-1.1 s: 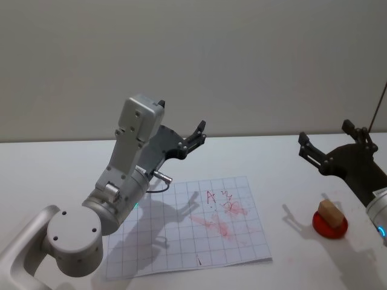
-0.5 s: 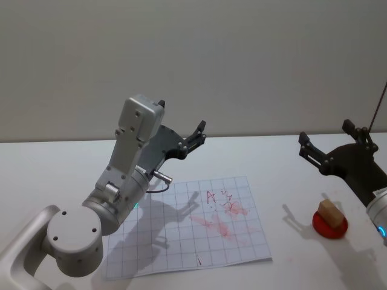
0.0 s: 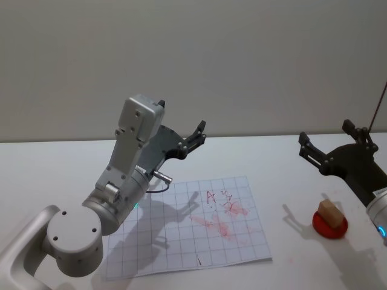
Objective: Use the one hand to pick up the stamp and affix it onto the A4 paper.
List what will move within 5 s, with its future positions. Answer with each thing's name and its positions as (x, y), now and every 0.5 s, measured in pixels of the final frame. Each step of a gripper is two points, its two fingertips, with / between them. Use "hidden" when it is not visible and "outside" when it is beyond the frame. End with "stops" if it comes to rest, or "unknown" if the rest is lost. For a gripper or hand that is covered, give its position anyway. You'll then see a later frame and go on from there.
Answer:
wooden block stamp: (331, 214) (331, 214) (331, 214) (331, 214) (331, 214) (331, 214) (327, 210) (320, 202) (280, 183) (246, 202) (242, 222)
robot's right gripper: (302, 138)/(343, 126) (303, 139)/(344, 126) (328, 166)/(369, 154) (335, 201)/(372, 187) (324, 217)/(358, 201) (321, 218)/(346, 205) (327, 215)/(337, 210) (315, 204)/(323, 200) (275, 187)/(282, 182) (241, 207)/(247, 201) (239, 230)/(244, 223)

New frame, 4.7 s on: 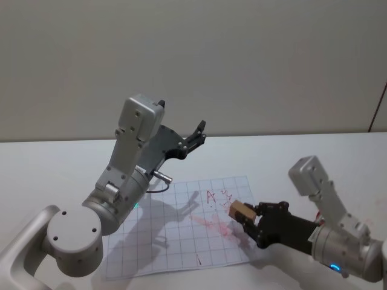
wooden block stamp: (242, 213) (242, 228) (236, 228) (247, 175) (307, 172) (355, 177) (361, 201) (354, 212) (346, 215) (342, 218) (343, 218)
robot's right gripper: (238, 218)/(244, 211) (239, 233)/(244, 226) (232, 232)/(237, 226) (242, 180)/(248, 174) (300, 157)/(307, 153) (354, 181)/(362, 177) (356, 206)/(364, 201) (350, 217)/(357, 213) (339, 216)/(346, 212) (328, 219)/(347, 207) (322, 222)/(352, 204)

